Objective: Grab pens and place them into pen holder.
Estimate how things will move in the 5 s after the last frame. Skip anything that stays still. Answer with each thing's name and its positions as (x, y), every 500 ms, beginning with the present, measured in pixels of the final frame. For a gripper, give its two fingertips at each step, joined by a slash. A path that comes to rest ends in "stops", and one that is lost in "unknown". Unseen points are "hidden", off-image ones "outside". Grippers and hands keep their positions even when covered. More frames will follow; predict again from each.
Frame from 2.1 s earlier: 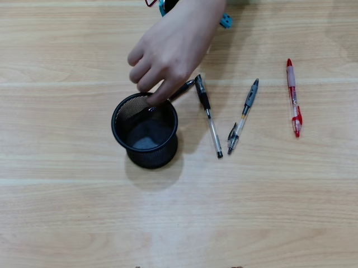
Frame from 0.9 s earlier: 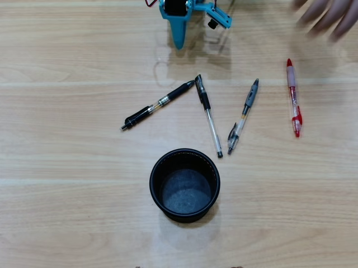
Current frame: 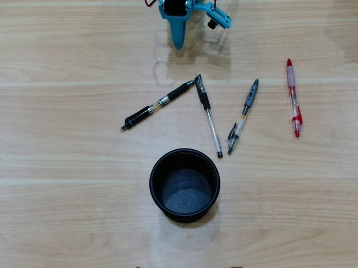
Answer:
black retractable pen: (158, 105) (158, 105) (158, 105) (158, 105) (158, 105) (154, 108) (124, 109) (199, 140) (196, 160) (188, 190) (186, 197)
gripper: (179, 49)/(179, 49) (174, 72)/(173, 73) (173, 81)/(152, 83) (171, 93)/(153, 91) (172, 104)/(156, 100) (167, 99)/(163, 98) (134, 97)/(130, 96) (200, 155)/(194, 156) (202, 173)/(197, 173) (201, 174)/(189, 175) (220, 96)/(217, 97)

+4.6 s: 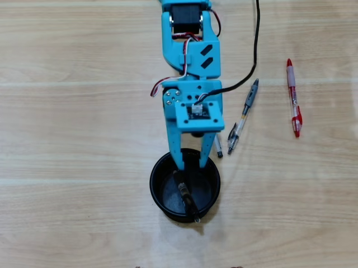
clear pen with black cap: (209, 116) (209, 116) (209, 116) (209, 116) (209, 116) (213, 115) (223, 130) (215, 174) (195, 194) (193, 196) (197, 197)
grey grip pen: (243, 116) (243, 116) (243, 116) (243, 116) (243, 116) (251, 116) (261, 116) stops
gripper: (200, 171)/(188, 172) (230, 90)/(228, 92) (268, 103)/(269, 105) (214, 94)/(197, 102) (217, 92)/(198, 102) (214, 109)/(211, 110) (230, 115)/(226, 116) (216, 190)/(211, 190) (194, 196)/(181, 196) (219, 152)/(198, 152) (259, 96)/(250, 109)

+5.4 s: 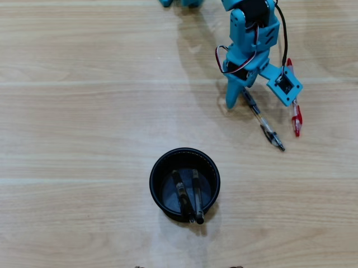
grey grip pen: (260, 116) (260, 116) (262, 116) (268, 120) (245, 145) (210, 172) (196, 188) (190, 192) stops
gripper: (250, 90)/(239, 105) (254, 99)/(240, 112) (255, 104)/(252, 106) (261, 105)/(258, 106) (230, 140)/(226, 140) (215, 182)/(211, 182) (191, 191)/(179, 191) (220, 174)/(200, 175) (268, 79)/(266, 80) (302, 67)/(295, 73) (320, 76)/(306, 85)

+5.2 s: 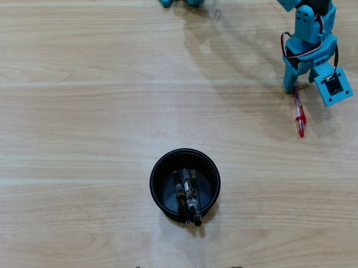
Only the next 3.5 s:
black retractable pen: (181, 197) (181, 197) (181, 197) (181, 197) (178, 197) (173, 197) stops
red pen: (297, 98) (303, 99) (239, 137) (192, 171) (192, 186) (196, 194) (199, 195) (199, 195)
gripper: (313, 83)/(300, 91) (305, 94)/(303, 96) (272, 141)/(268, 142) (195, 180)/(190, 180) (193, 181)/(182, 181) (232, 151)/(222, 151) (199, 58)/(197, 63) (201, 50)/(199, 55)

